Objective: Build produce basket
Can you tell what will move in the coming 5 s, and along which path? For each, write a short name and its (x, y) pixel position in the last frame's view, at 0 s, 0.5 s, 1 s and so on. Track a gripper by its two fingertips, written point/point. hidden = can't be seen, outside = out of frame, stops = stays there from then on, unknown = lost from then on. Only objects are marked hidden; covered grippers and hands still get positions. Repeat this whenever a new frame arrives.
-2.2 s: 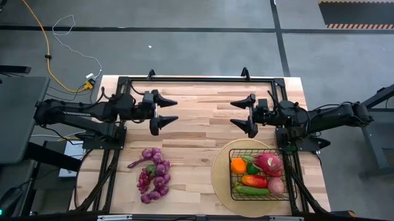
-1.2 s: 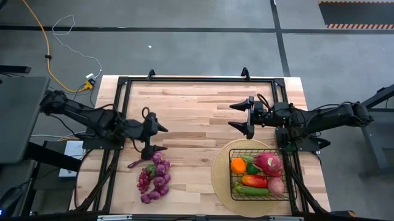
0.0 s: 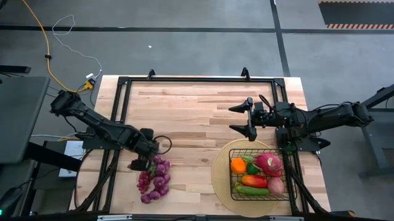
string of purple onions: (155, 174) (155, 174) (155, 174) (155, 174) (155, 173) (158, 168) (173, 146) (186, 126) (197, 109) (201, 108) (210, 110)
robot's left gripper: (151, 146)/(147, 161) (145, 146)/(140, 161) (145, 148)/(141, 163) (144, 153)/(142, 167) (144, 151)/(145, 165) (146, 149)/(147, 155) (162, 134)/(163, 137) (174, 100)/(176, 103) (188, 89)/(190, 93) (196, 89)/(197, 92) (207, 92)/(208, 96)
robot's right gripper: (229, 125)/(228, 110) (229, 126)/(228, 110) (228, 126)/(228, 111) (228, 126)/(228, 112) (228, 125)/(228, 111) (228, 125)/(228, 111) (228, 126)/(228, 111) (231, 123)/(229, 107) (234, 116)/(231, 104) (231, 113)/(228, 103) (224, 112)/(222, 103)

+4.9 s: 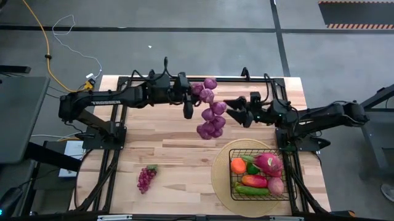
string of purple onions: (209, 109) (217, 117) (224, 124) (227, 125) (230, 120) (240, 106) (243, 111) (253, 138) (260, 158) (259, 170) (259, 180)
robot's left gripper: (206, 91)/(206, 95) (215, 101)/(216, 104) (225, 105)/(226, 108) (226, 107)/(227, 111) (217, 102)/(219, 112) (183, 88)/(185, 100) (168, 90)/(168, 101) (167, 95)/(169, 105) stops
robot's right gripper: (224, 109)/(223, 101) (227, 121)/(221, 111) (232, 129)/(222, 118) (230, 127)/(223, 119) (229, 123)/(226, 120) (243, 106)/(242, 105) (242, 107)/(242, 107) (248, 127)/(248, 126) (261, 164)/(261, 163) (261, 180)/(260, 179) (256, 188)/(256, 187)

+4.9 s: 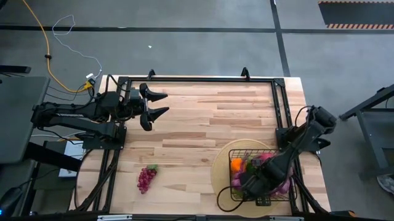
robot's left gripper: (168, 96)/(169, 108) (168, 95)/(169, 107) (167, 95)/(169, 107) (168, 98)/(169, 109) (167, 93)/(169, 103) (168, 96)/(168, 109) (168, 96)/(168, 111) (168, 98)/(171, 111) (148, 144)/(159, 153) (145, 165)/(159, 171) (146, 170)/(159, 177)
robot's right gripper: (257, 187)/(257, 186) (257, 188)/(257, 183) (259, 182)/(260, 170) (243, 152)/(247, 144) (232, 124)/(231, 116) (233, 118)/(231, 110) (232, 112)/(233, 104) (230, 120)/(230, 110) (229, 123)/(229, 114) stops

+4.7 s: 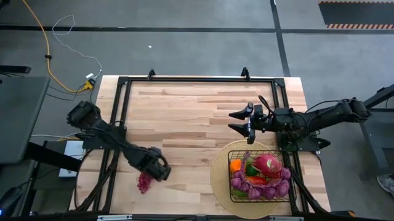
bunch of red grapes: (146, 178) (146, 178) (149, 172) (167, 135) (175, 116) (183, 118) (187, 124) (190, 126) (191, 126) (193, 123) (221, 127)
robot's left gripper: (148, 168)/(162, 174) (146, 169)/(159, 177) (154, 163)/(159, 167) (172, 132)/(174, 135) (180, 108)/(181, 112) (187, 113)/(188, 117) (195, 121)/(195, 125) (195, 120)/(195, 124) (195, 118)/(195, 125) (194, 113)/(194, 125) (164, 96)/(164, 109)
robot's right gripper: (228, 125)/(228, 115) (228, 125)/(228, 115) (228, 125)/(228, 115) (228, 123)/(229, 115) (230, 122)/(229, 113) (216, 125)/(217, 115) (195, 132)/(196, 121) (186, 132)/(189, 120) (186, 133)/(188, 121) (187, 127)/(187, 124) (217, 123)/(218, 120)

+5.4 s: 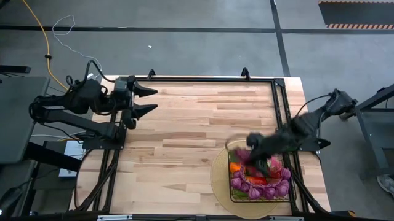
bunch of red grapes: (247, 161) (254, 171) stops
robot's left gripper: (157, 91)/(158, 105) (161, 93)/(161, 106) (161, 93)/(161, 106) (157, 95)/(157, 107) (159, 100)/(158, 111) (159, 100)/(158, 111) (158, 109)/(158, 112) (151, 113)/(151, 113) (154, 119)/(154, 119) (155, 124)/(155, 124) (155, 124)/(155, 124)
robot's right gripper: (244, 162)/(244, 159) (256, 178)/(257, 172) (261, 180)/(262, 169) (249, 154)/(252, 144) (237, 139)/(241, 130) (236, 114)/(238, 107) (241, 111)/(242, 104) (241, 111)/(242, 104) (241, 111)/(242, 104) (246, 114)/(247, 108) (254, 119)/(254, 119)

